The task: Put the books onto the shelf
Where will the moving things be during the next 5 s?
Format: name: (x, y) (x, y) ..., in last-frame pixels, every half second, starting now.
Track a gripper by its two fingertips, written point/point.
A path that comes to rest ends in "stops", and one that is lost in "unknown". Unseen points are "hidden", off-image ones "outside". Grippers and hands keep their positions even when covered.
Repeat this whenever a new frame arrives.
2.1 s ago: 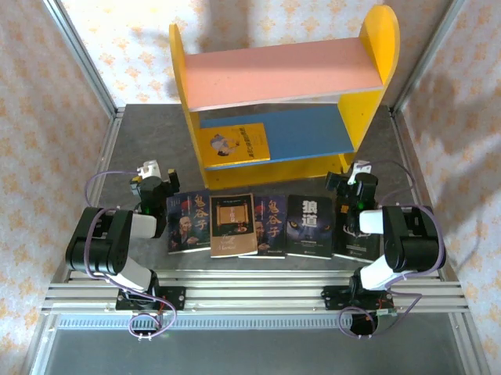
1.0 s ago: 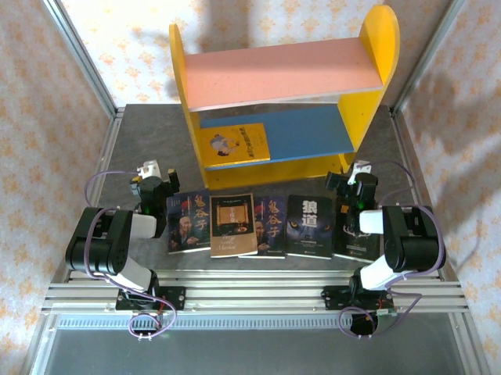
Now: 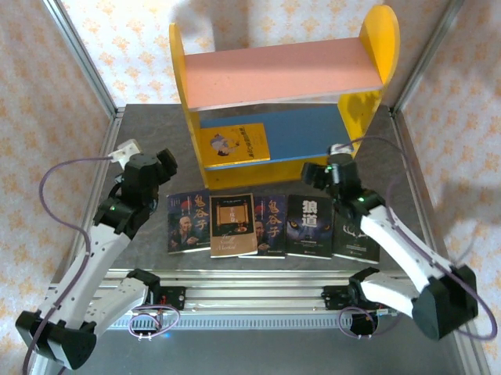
brown and black book: (233, 225) (233, 225) (233, 225) (231, 224) (229, 223) (230, 222) (232, 221) (233, 220) (233, 218) (234, 199) (234, 176)
robot's left gripper: (134, 169)/(162, 153) (169, 203)/(197, 195) (188, 216)/(214, 209) (198, 224)/(222, 218) (206, 226)/(229, 221) (211, 218)/(232, 213) (215, 220)/(228, 216) (217, 219)/(226, 217) (220, 216)/(223, 216) (221, 202)/(223, 202) (226, 173)/(228, 173)
robot's right gripper: (309, 166)/(332, 170) (256, 214)/(273, 213) (247, 221)/(260, 220) (245, 222)/(253, 221) (246, 220)/(249, 220) (245, 219)/(247, 219) (244, 219)/(248, 219) (239, 220)/(249, 220) (238, 219)/(250, 219) (259, 208)/(273, 211) (285, 184)/(300, 190)

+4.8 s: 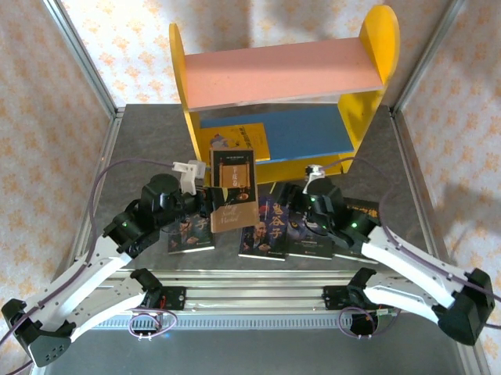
brown and black book: (234, 190) (235, 160) (243, 148) (246, 146) (246, 145) (248, 144) (252, 143) (268, 144) (276, 143) (259, 138) (245, 141)
robot's left gripper: (223, 190)/(226, 190) (224, 158)/(227, 157) (234, 150)/(237, 149) (240, 146)/(243, 145) (242, 145)/(245, 144) (242, 144)/(245, 143) (243, 143)/(245, 142) (239, 146)/(249, 141) (230, 147)/(246, 142) (222, 145)/(242, 145) (224, 163)/(244, 164)
robot's right gripper: (275, 187)/(290, 191) (285, 182)/(298, 190) (272, 169)/(284, 183) (266, 160)/(271, 174) (266, 159)/(267, 169) (269, 159)/(270, 164) (276, 158)/(277, 160) (294, 157)/(294, 158) (301, 155)/(301, 156) (284, 138)/(284, 139) (271, 137)/(272, 138)

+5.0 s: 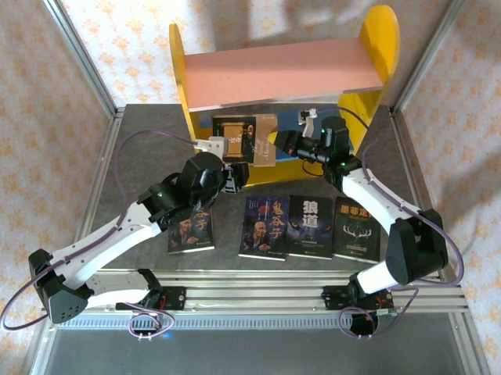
robot's left gripper: (224, 163)/(244, 164) (224, 162)/(244, 163) (223, 162)/(243, 163) (223, 164)/(243, 165) (220, 165)/(240, 164) (217, 168)/(237, 166) stops

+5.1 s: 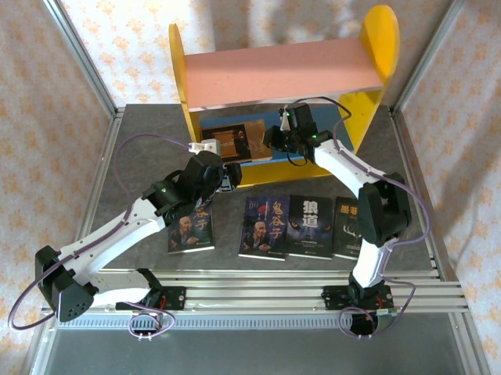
robot's left gripper: (216, 169)/(236, 167) (216, 169)/(236, 167) (216, 170)/(235, 169) (210, 171)/(230, 170) (194, 168)/(215, 166) stops
robot's right gripper: (265, 139)/(267, 140) (265, 139)/(267, 140) (264, 138)/(268, 139) (263, 136)/(271, 137) (238, 149)/(248, 147) (231, 155)/(241, 152) (230, 153)/(239, 151) (228, 152)/(237, 150) stops

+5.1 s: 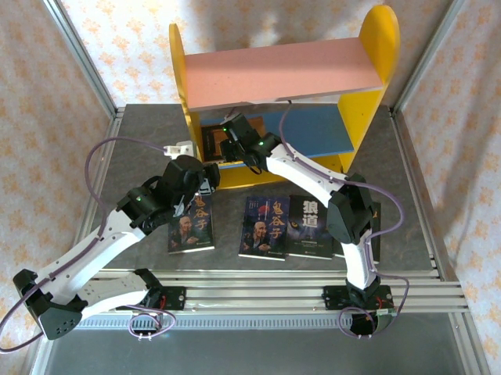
robot's left gripper: (190, 170)/(212, 168) (189, 170)/(211, 167) (186, 170)/(209, 167) (174, 182)/(198, 179) (168, 218)/(188, 211) (168, 222)/(187, 214) (169, 221)/(188, 213) (170, 220)/(189, 212) (176, 227)/(194, 221) (181, 231)/(198, 224) (188, 228)/(205, 224)
robot's right gripper: (226, 149)/(236, 147) (226, 149)/(236, 147) (227, 148)/(237, 145) (242, 155)/(253, 152) (223, 211)/(233, 208) (206, 223)/(216, 221) (210, 224)/(215, 223) (235, 220)/(240, 219) (235, 216)/(242, 214) (246, 200)/(254, 199) (262, 198)/(271, 198)

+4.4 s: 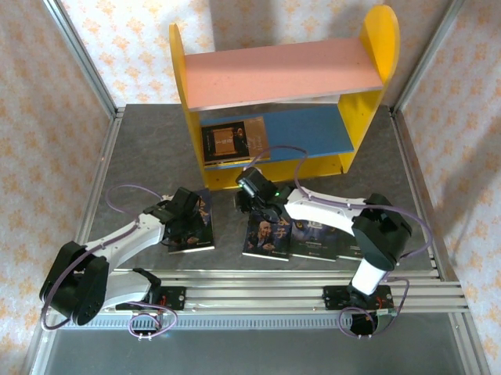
blue book with portrait: (190, 221) (192, 220) (194, 219) (204, 219) (202, 222) stops
blue book with portrait: (269, 227) (269, 227) (269, 227) (261, 227) (249, 226) stops
dark book with wolf face: (315, 228) (315, 228) (315, 228) (315, 228) (315, 228) (315, 228) (312, 226) (301, 218) stops
robot's left gripper: (181, 230)/(198, 223) (188, 229)/(204, 224) (189, 228)/(206, 224) (207, 226)/(223, 222) (210, 219)/(227, 215) (241, 207)/(258, 206) (267, 206)/(283, 206) (270, 208)/(286, 208) (271, 209)/(287, 210) (275, 209)/(291, 209) (278, 209)/(293, 210)
robot's right gripper: (240, 201)/(248, 200) (258, 197)/(266, 197) (283, 205)/(292, 205) (273, 220)/(282, 221) (248, 207)/(256, 208) (303, 206)/(315, 210) (310, 222)/(321, 227) (305, 213)/(315, 217) (313, 218)/(326, 224) (309, 218)/(318, 222) (312, 219)/(318, 221)

